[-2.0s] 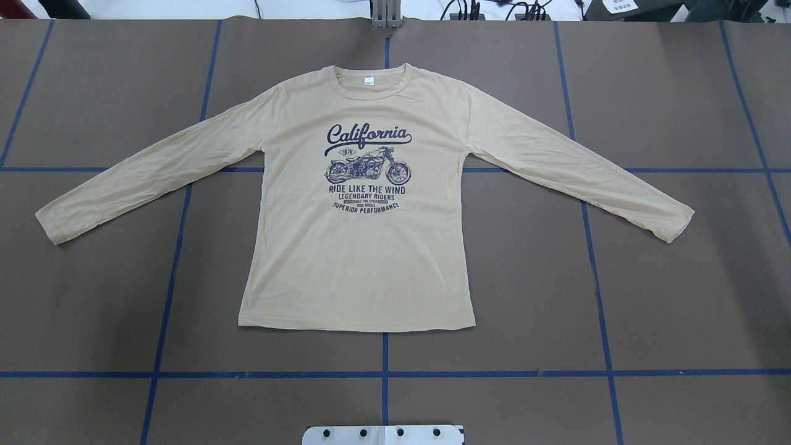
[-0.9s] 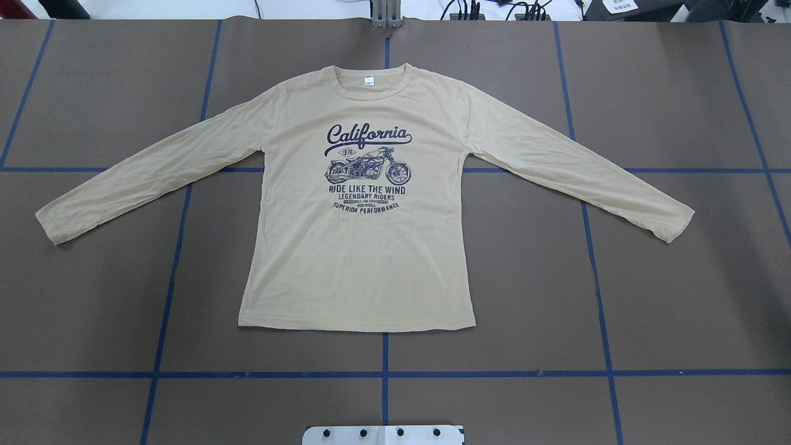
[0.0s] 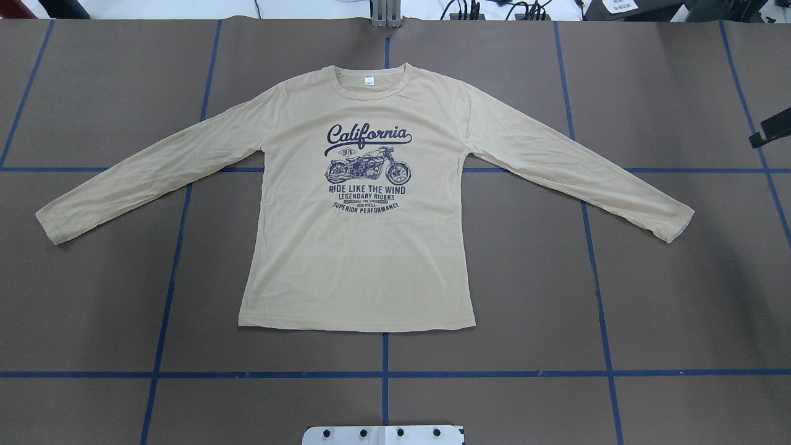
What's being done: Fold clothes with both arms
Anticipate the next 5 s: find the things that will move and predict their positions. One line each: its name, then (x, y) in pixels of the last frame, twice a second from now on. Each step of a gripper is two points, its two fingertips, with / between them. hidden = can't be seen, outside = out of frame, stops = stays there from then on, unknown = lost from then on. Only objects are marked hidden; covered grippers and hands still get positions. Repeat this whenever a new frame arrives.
cream long-sleeve shirt: (360, 192) (360, 192) (360, 192) (360, 192) (360, 192) (360, 192) (359, 191) (359, 191) (358, 190) (351, 189) (342, 190)
robot's right gripper: (750, 145)/outside (683, 170)/(724, 169) (669, 201)/(706, 199) (668, 211)/(699, 208) (671, 211)/(690, 209) (674, 212)/(691, 210) (685, 215)/(687, 215) (669, 199)/(669, 199) (626, 150)/(627, 150) (548, 103)/(549, 103) (440, 81)/(440, 81)

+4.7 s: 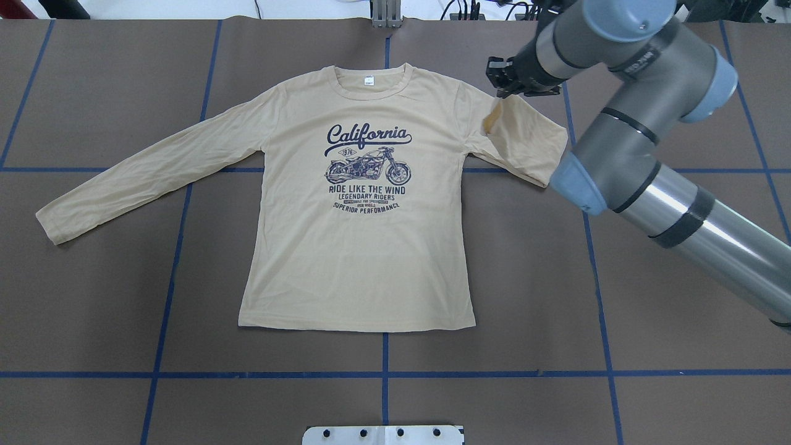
cream long-sleeve shirt: (346, 189) (338, 190) (332, 192) stops
robot's left gripper: outside outside outside outside outside outside outside outside outside/(30, 217) (22, 227)/(55, 232) (34, 231)/(62, 235)
robot's right gripper: (495, 92)/(496, 92) (386, 72)/(386, 72) (305, 66)/(306, 66) (258, 85)/(266, 87) (221, 73)/(269, 87) (278, 75)/(330, 84) (411, 92)/(462, 96) (547, 103)/(597, 97) (643, 119)/(690, 106) (673, 122)/(719, 108) (673, 121)/(719, 108)

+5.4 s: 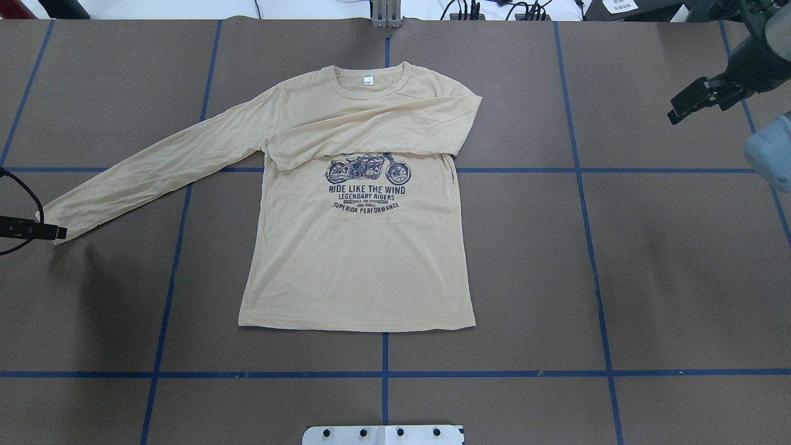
cream long-sleeve shirt: (330, 194) (330, 194) (330, 194) (330, 194) (330, 194) (330, 194) (334, 194) (344, 195) (354, 195) (359, 197) (362, 198)
robot's left gripper: (38, 229)/(64, 233) (43, 229)/(66, 233) (46, 230)/(69, 234) (49, 234)/(68, 237) (49, 236)/(64, 239) (59, 234)/(59, 234) (85, 204)/(85, 205) (175, 125)/(175, 125) (278, 50)/(278, 50) (404, 30)/(404, 30) (458, 76)/(460, 75)

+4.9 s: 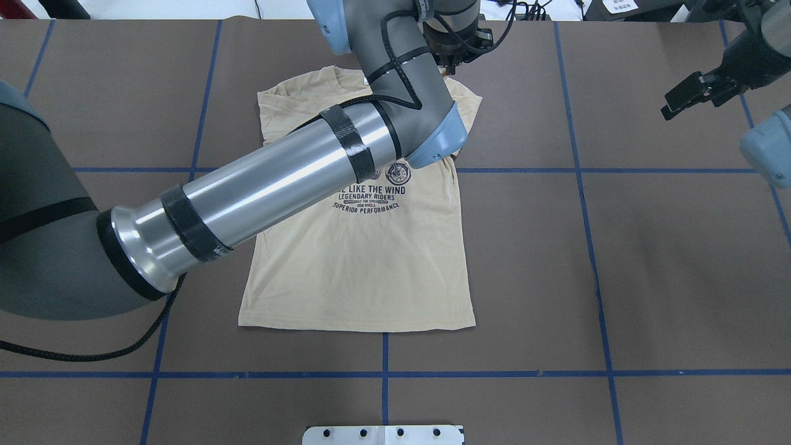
robot's left gripper: (450, 70)/(451, 70) (464, 83)/(495, 73) (411, 105)/(460, 106) (303, 148)/(349, 161) (224, 208)/(267, 225) (216, 278)/(256, 288) (231, 315)/(269, 320) (242, 326)/(272, 329) (238, 327)/(264, 330) (238, 324)/(262, 327) (232, 318)/(264, 321)
robot's right gripper: (666, 115)/(712, 103) (662, 113)/(709, 100) (616, 118)/(664, 112) (540, 175)/(591, 173) (482, 262)/(535, 262) (469, 296)/(522, 295) stops

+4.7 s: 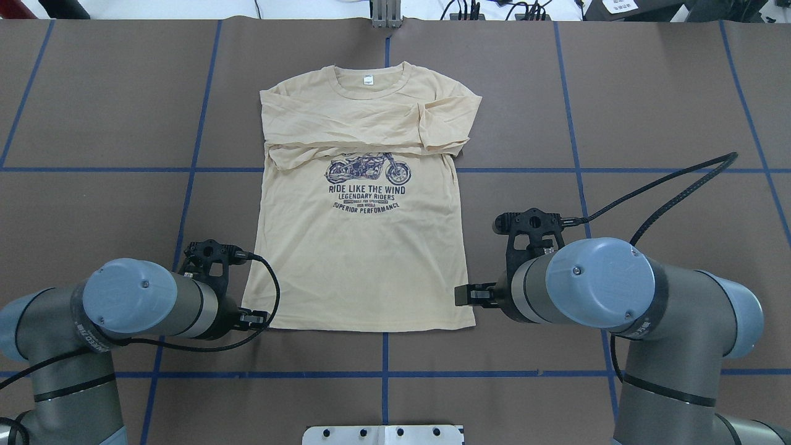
robot's right gripper: (468, 299)/(521, 298) (467, 300)/(520, 299) (467, 301)/(520, 300) (467, 301)/(519, 300) (466, 302)/(519, 301) (466, 304)/(519, 303) (466, 303)/(519, 302) (466, 304)/(519, 303) (461, 312)/(513, 312) (451, 316)/(496, 316) (457, 316)/(484, 317)

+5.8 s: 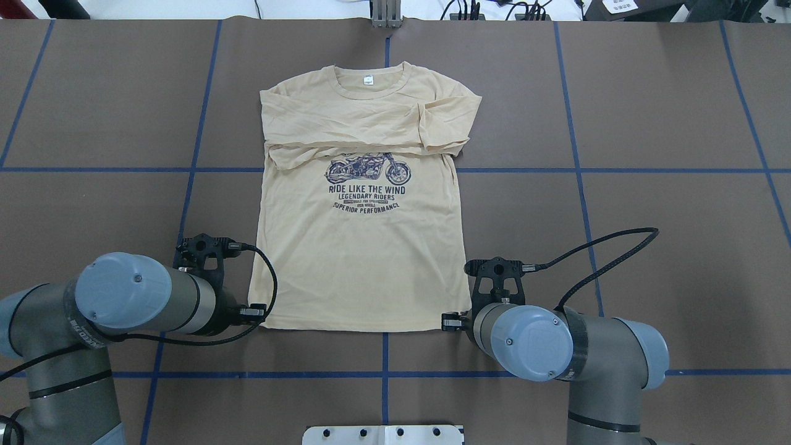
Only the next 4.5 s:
cream long-sleeve shirt: (362, 198) (362, 198) (362, 198) (364, 206) (365, 259) (366, 293) (367, 258) (366, 229) (365, 220) (365, 219)
robot's left gripper: (251, 317)/(252, 317) (252, 317)/(252, 317) (252, 317)/(252, 317) (258, 325)/(258, 325) (246, 367)/(246, 367) (230, 391)/(231, 391) (263, 292)/(263, 292) (250, 204)/(250, 204) (250, 167)/(250, 167) (254, 164)/(254, 164)
robot's right gripper: (461, 318)/(480, 318) (466, 321)/(473, 321) (468, 320)/(468, 320) (467, 321)/(467, 321) (492, 359)/(492, 359) (505, 384)/(505, 384) (487, 298)/(487, 298) (493, 211)/(494, 211) (482, 166)/(483, 166) (468, 146)/(468, 146)

